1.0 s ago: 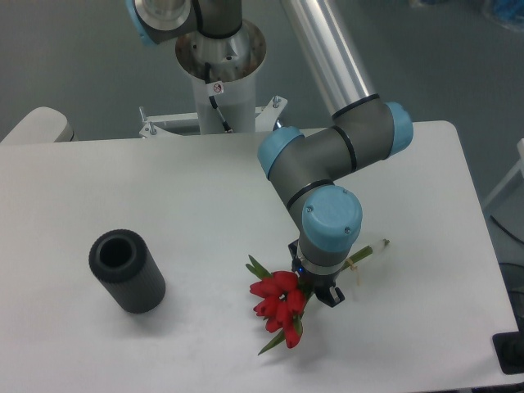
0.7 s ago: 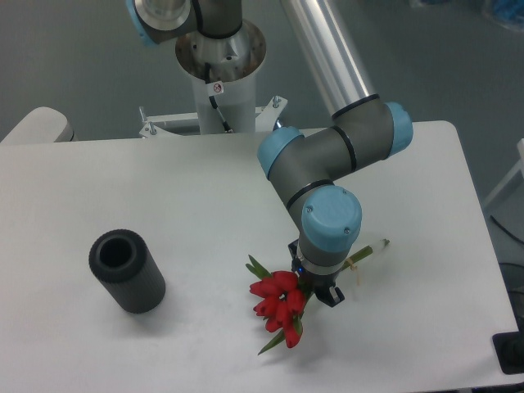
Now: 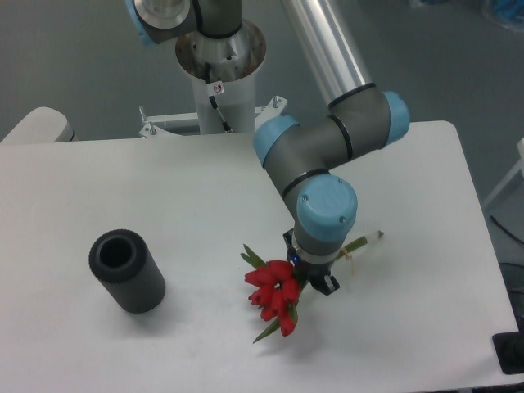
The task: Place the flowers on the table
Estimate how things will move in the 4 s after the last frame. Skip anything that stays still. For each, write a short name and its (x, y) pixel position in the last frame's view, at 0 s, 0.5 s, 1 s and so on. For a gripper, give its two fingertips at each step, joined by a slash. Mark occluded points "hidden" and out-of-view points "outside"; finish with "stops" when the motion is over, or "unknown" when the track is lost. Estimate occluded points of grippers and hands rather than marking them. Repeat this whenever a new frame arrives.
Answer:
red tulip bouquet: (298, 281) (279, 245) (260, 225) (237, 227) (233, 241) stops
gripper: (312, 282)/(306, 274) (293, 242)/(287, 235) (274, 211)/(266, 206) (252, 214)/(240, 209) (256, 229)/(218, 214) (261, 232)/(220, 216) (288, 243)/(250, 219) (314, 280)/(284, 245) (336, 305)/(309, 266)

